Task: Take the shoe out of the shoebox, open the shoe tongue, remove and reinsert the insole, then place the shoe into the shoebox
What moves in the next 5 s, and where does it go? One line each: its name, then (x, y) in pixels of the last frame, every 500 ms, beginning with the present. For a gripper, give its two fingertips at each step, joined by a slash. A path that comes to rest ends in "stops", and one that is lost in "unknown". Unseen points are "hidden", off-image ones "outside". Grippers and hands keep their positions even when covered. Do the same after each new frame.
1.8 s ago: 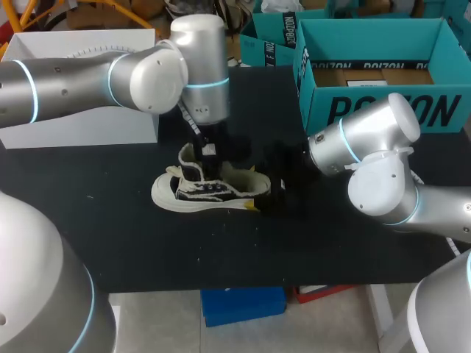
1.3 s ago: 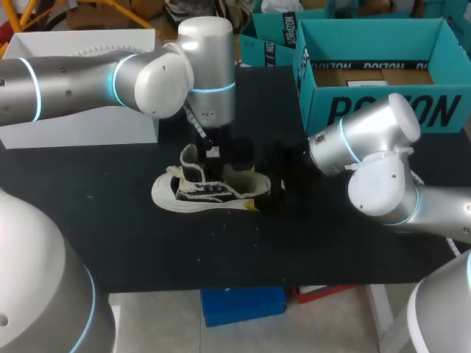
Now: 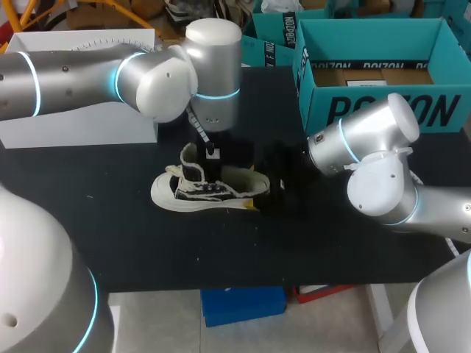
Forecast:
robot's left gripper: (214, 196)/(214, 200) (213, 193)/(212, 208) (211, 191)/(211, 205) (209, 184)/(211, 197) (206, 179)/(208, 192) (209, 190)/(209, 190) (211, 194)/(211, 194) (212, 194)/(212, 194) (212, 192)/(212, 192) (211, 190)/(211, 190) (211, 188)/(211, 188)

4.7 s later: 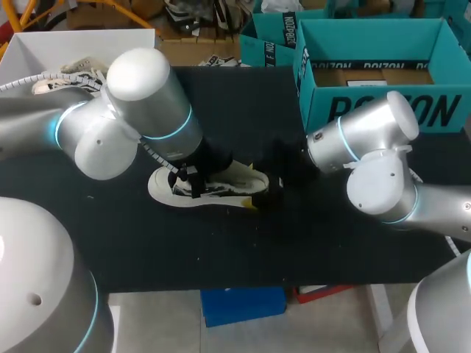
blue insole: hidden hidden hidden (216, 184) (216, 183) (218, 184) (219, 185) (219, 185) (219, 185) (222, 184) (227, 182)
robot's left gripper: (211, 190)/(211, 190) (211, 187)/(211, 187) (212, 184)/(212, 184) (212, 183)/(212, 183) (212, 179)/(212, 179) (219, 179)/(219, 186) (231, 177)/(228, 199) (239, 180)/(236, 197) (248, 174)/(245, 191) (248, 181)/(247, 184) (246, 191)/(245, 194)

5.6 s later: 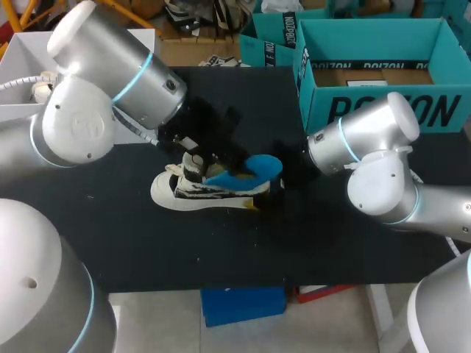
blue insole: (233, 179) (250, 169) (254, 166) (254, 147) (255, 124) (255, 111) (251, 102) (249, 97) stops
robot's left gripper: (255, 173)/(254, 176) (263, 157)/(262, 160) (265, 156)/(264, 159) (267, 135)/(267, 137) (257, 94)/(256, 95) (250, 85)/(249, 87) (242, 71)/(241, 72) (241, 67)/(240, 68) stops
robot's right gripper: (244, 205)/(245, 181) (244, 205)/(245, 181) (244, 205)/(245, 181) (244, 205)/(245, 181) (244, 205)/(245, 181) (244, 205)/(245, 181) (244, 205)/(245, 181) (244, 205)/(245, 181) (263, 204)/(263, 176) (269, 192)/(268, 163) (263, 189)/(263, 160)

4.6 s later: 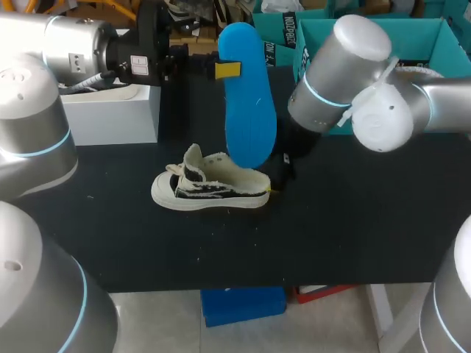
robot's right gripper: (268, 191)/(267, 162) (263, 189)/(262, 160) (260, 187)/(260, 159) (258, 185)/(257, 158) (256, 185)/(254, 158) (256, 185)/(255, 159) (257, 187)/(257, 159) (261, 190)/(263, 160) (261, 192)/(264, 163) (260, 196)/(263, 168) (260, 197)/(263, 169)

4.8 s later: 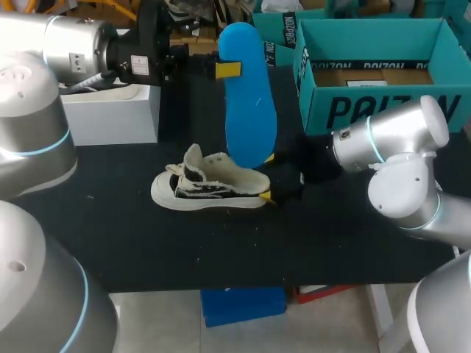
black and white sneaker: (210, 185) (210, 185) (210, 185) (210, 185) (210, 185) (210, 185) (211, 182) (211, 180) (229, 160) (237, 153) (235, 158)
robot's right gripper: (260, 197)/(263, 169) (261, 199)/(263, 171) (270, 180)/(269, 154) (251, 176)/(253, 151) (236, 176)/(239, 150) (225, 174)/(226, 150) (221, 168)/(221, 161) (221, 165)/(221, 164) (237, 148)/(237, 148) (251, 129)/(252, 129) (253, 138)/(253, 138)

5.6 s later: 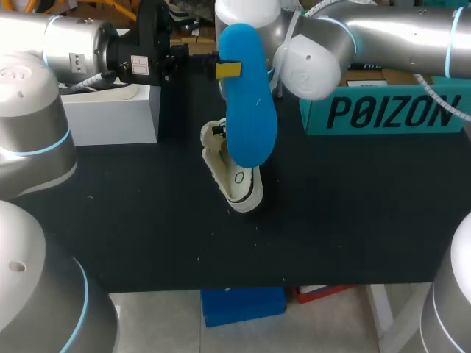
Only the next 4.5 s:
black and white sneaker: (233, 163) (235, 166) (237, 170) stops
blue insole: (249, 96) (249, 96) (249, 96) (249, 96) (249, 96) (249, 96) (249, 96) (249, 96) (251, 95) (258, 92)
robot's left gripper: (241, 66)/(240, 68) (241, 66)/(240, 68) (241, 66)/(240, 68) (241, 66)/(240, 68) (241, 66)/(240, 68) (241, 66)/(240, 68) (241, 66)/(240, 68) (241, 66)/(240, 68) (241, 66)/(240, 68) (252, 84)/(252, 87)
robot's right gripper: (244, 155)/(245, 155) (243, 163)/(244, 163) (245, 168)/(254, 168) (244, 149)/(276, 158) (258, 139)/(288, 154) (261, 138)/(287, 156) (273, 125)/(291, 147) (278, 119)/(289, 143) (280, 115)/(285, 138) (280, 115)/(285, 138)

